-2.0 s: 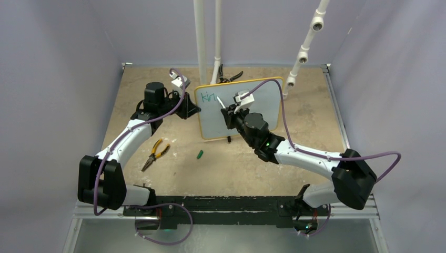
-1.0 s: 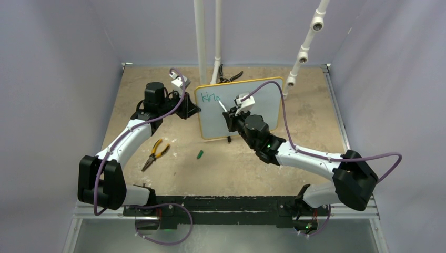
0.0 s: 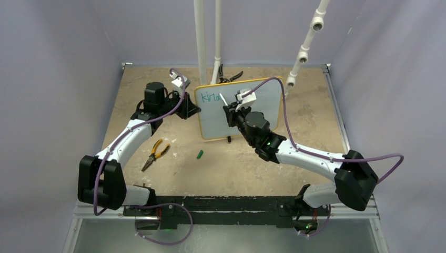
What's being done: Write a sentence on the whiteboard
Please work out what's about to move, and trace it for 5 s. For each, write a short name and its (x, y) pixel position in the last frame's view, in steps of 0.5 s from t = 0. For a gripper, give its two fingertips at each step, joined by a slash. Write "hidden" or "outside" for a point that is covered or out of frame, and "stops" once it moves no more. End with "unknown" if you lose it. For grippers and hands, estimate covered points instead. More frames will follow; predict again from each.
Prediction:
white marker pen: (225, 103) (227, 108) (230, 106) (230, 106) (229, 106) (229, 107) (229, 106) (230, 105) (230, 105) (231, 108) (232, 108)
robot's right gripper: (226, 105)/(227, 105) (227, 109)/(228, 109) (231, 107)/(232, 107) (230, 108)/(231, 108) (229, 108)/(230, 107) (229, 110)/(230, 109) (229, 109)/(230, 108) (230, 107)/(231, 107) (230, 107)/(231, 107) (231, 110)/(232, 110) (234, 109)/(234, 109)

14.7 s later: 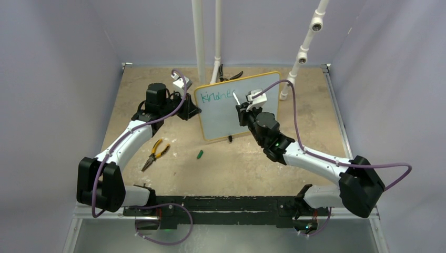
white marker pen: (238, 103) (241, 105) (240, 107) (240, 107) (242, 103) (242, 101) (242, 100) (241, 103) (243, 106) (245, 107) (248, 107)
robot's right gripper: (238, 104)/(239, 104) (241, 107)/(242, 107) (239, 109)/(240, 109) (241, 107)/(242, 106) (241, 105)/(242, 105) (243, 101)/(244, 101) (241, 101)/(242, 101) (241, 105)/(242, 105) (243, 107)/(244, 107) (241, 111)/(242, 110) (247, 108)/(248, 108)

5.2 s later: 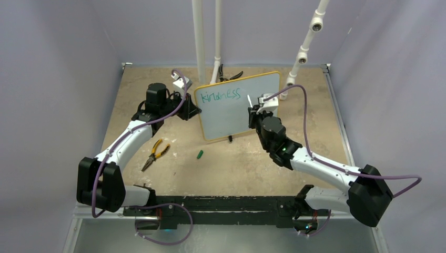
white marker pen: (251, 105) (253, 101) (254, 101) (255, 102) (254, 99) (252, 97) (257, 96) stops
robot's right gripper: (250, 107)/(251, 107) (253, 101)/(254, 101) (253, 105)/(254, 105) (257, 103)/(258, 103) (254, 101)/(255, 101) (251, 99)/(252, 99) (257, 98)/(258, 98) (256, 102)/(257, 102) (256, 103)/(257, 103) (256, 106)/(257, 106) (256, 101)/(257, 101)

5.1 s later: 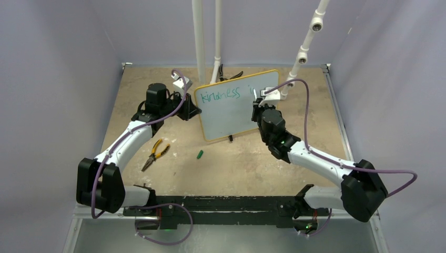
white marker pen: (256, 99) (258, 96) (259, 99) (263, 99) (265, 100) (253, 112) (237, 125) (223, 128) (214, 122) (212, 122) (210, 124)
robot's right gripper: (256, 101)/(257, 101) (258, 98)/(259, 98) (258, 100)/(259, 100) (260, 103)/(261, 103) (267, 98)/(268, 98) (256, 113)/(257, 113) (236, 130)/(236, 130) (222, 130)/(222, 130) (213, 123)/(214, 123) (212, 122)/(213, 122) (211, 126)/(211, 126)

